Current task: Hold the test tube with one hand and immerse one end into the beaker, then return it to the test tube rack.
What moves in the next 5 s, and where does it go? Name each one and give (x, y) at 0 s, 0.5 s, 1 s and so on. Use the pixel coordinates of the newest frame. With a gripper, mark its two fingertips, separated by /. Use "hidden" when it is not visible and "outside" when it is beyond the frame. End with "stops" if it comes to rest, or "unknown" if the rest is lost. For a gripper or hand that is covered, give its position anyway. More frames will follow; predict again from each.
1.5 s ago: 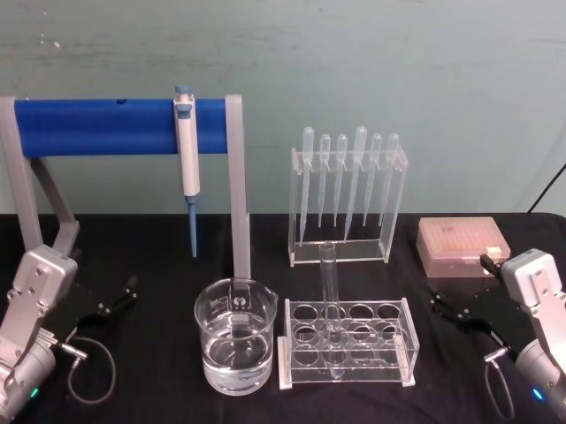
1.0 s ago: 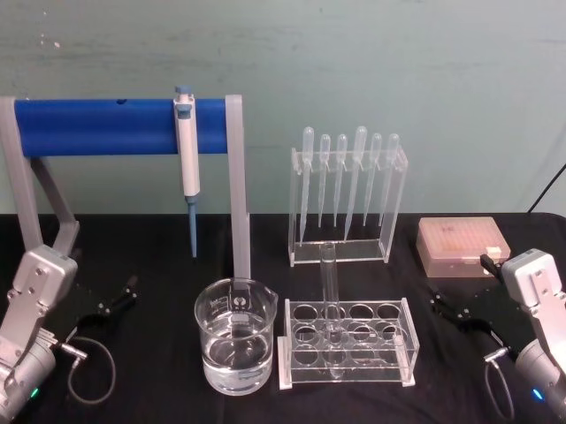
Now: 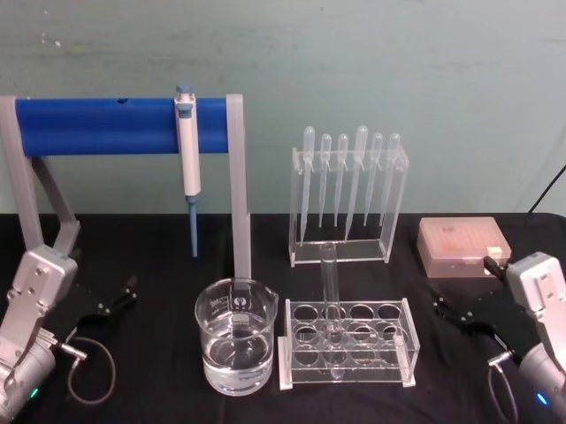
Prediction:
glass test tube: (333, 311) (333, 311) (333, 311) (333, 311) (333, 311) (334, 309) (336, 297) (341, 269) (344, 257) (343, 257) (333, 251)
robot's right gripper: (436, 290)/(486, 263) (410, 307)/(460, 277) (330, 297)/(375, 266) (292, 276)/(333, 250) (293, 269)/(320, 251) (311, 259)/(321, 253) (314, 245)/(325, 239) (319, 215)/(330, 208) (323, 206)/(334, 198) (322, 207)/(333, 199) (311, 197)/(323, 189)

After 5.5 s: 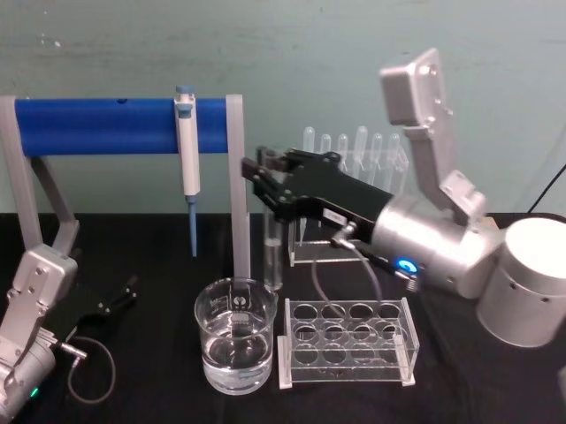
glass test tube: (273, 221) (237, 238) (235, 279) (235, 291) (234, 303) (234, 308) stops
robot's right gripper: (244, 167)/(256, 159) (210, 186)/(222, 178) (207, 230)/(217, 221) (207, 251)/(217, 242) (205, 268)/(215, 259) (209, 262)/(220, 253) stops

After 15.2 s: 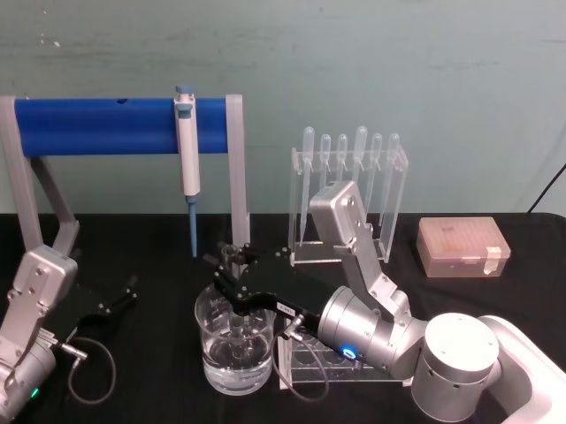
glass test tube: (234, 307) (234, 307) (234, 307) (234, 307) (234, 307) (234, 307) (234, 305) (254, 280) (280, 250) (305, 219) (345, 255)
robot's right gripper: (209, 262)/(219, 253) (209, 262)/(219, 253) (209, 262)/(219, 253) (209, 262)/(219, 253) (209, 262)/(219, 253) (209, 262)/(219, 253) (209, 262)/(219, 252) (207, 230)/(218, 220) (217, 178)/(228, 167) (283, 169)/(295, 159) (328, 207)/(341, 198)

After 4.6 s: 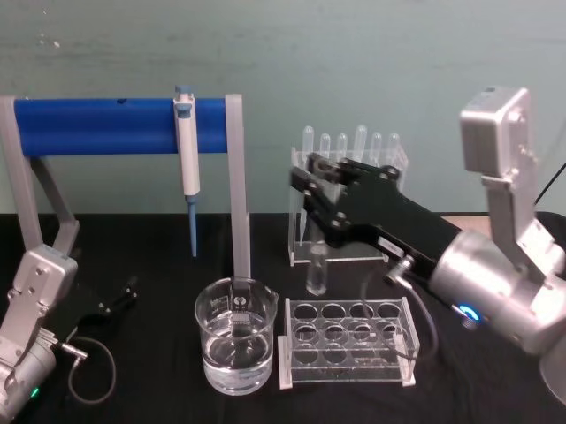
glass test tube: (321, 228) (351, 261) (352, 276) (347, 280) (344, 286) (343, 293) (342, 298) (341, 302) (339, 308) (337, 312) (332, 312)
robot's right gripper: (297, 177)/(309, 167) (332, 212)/(344, 203) (334, 226)/(347, 218) (326, 232)/(338, 224) (326, 234)/(338, 226) (325, 245)/(337, 237) (325, 251)/(337, 244) (323, 253)/(335, 246) (320, 261)/(332, 253) (319, 269)/(331, 262) (311, 270)/(342, 251)

